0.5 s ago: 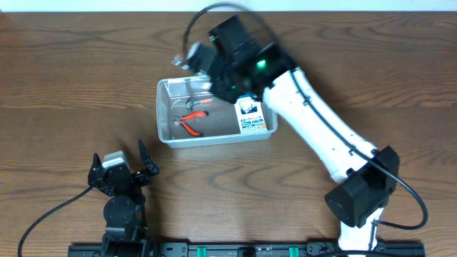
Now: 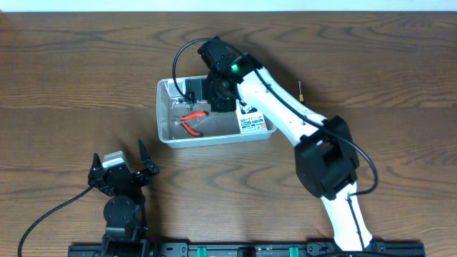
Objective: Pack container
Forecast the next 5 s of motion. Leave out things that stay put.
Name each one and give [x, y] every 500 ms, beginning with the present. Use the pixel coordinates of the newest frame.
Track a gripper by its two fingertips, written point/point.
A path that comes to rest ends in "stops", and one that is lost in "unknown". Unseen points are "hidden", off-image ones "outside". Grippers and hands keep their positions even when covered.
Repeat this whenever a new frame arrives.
black and yellow screwdriver: [302, 104] [302, 104] [302, 104] [298, 100] [280, 79] [262, 58] [243, 58] [222, 92] [201, 126] stops
robot's right gripper: [212, 101]/[212, 100] [215, 106]/[220, 86] [307, 63]/[328, 64] [299, 104]/[315, 106] [303, 119]/[309, 120] [304, 97]/[306, 98] [208, 94]/[210, 91] [210, 116]/[211, 114] [218, 125]/[222, 105] [250, 61]/[283, 31] [341, 38]/[385, 35]

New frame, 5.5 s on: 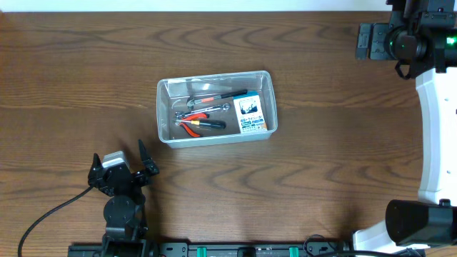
robot's right gripper: [362, 37]/[406, 38] [361, 37]/[406, 38] [362, 44]/[407, 45] [350, 126]/[394, 127] [331, 163]/[368, 163] stops

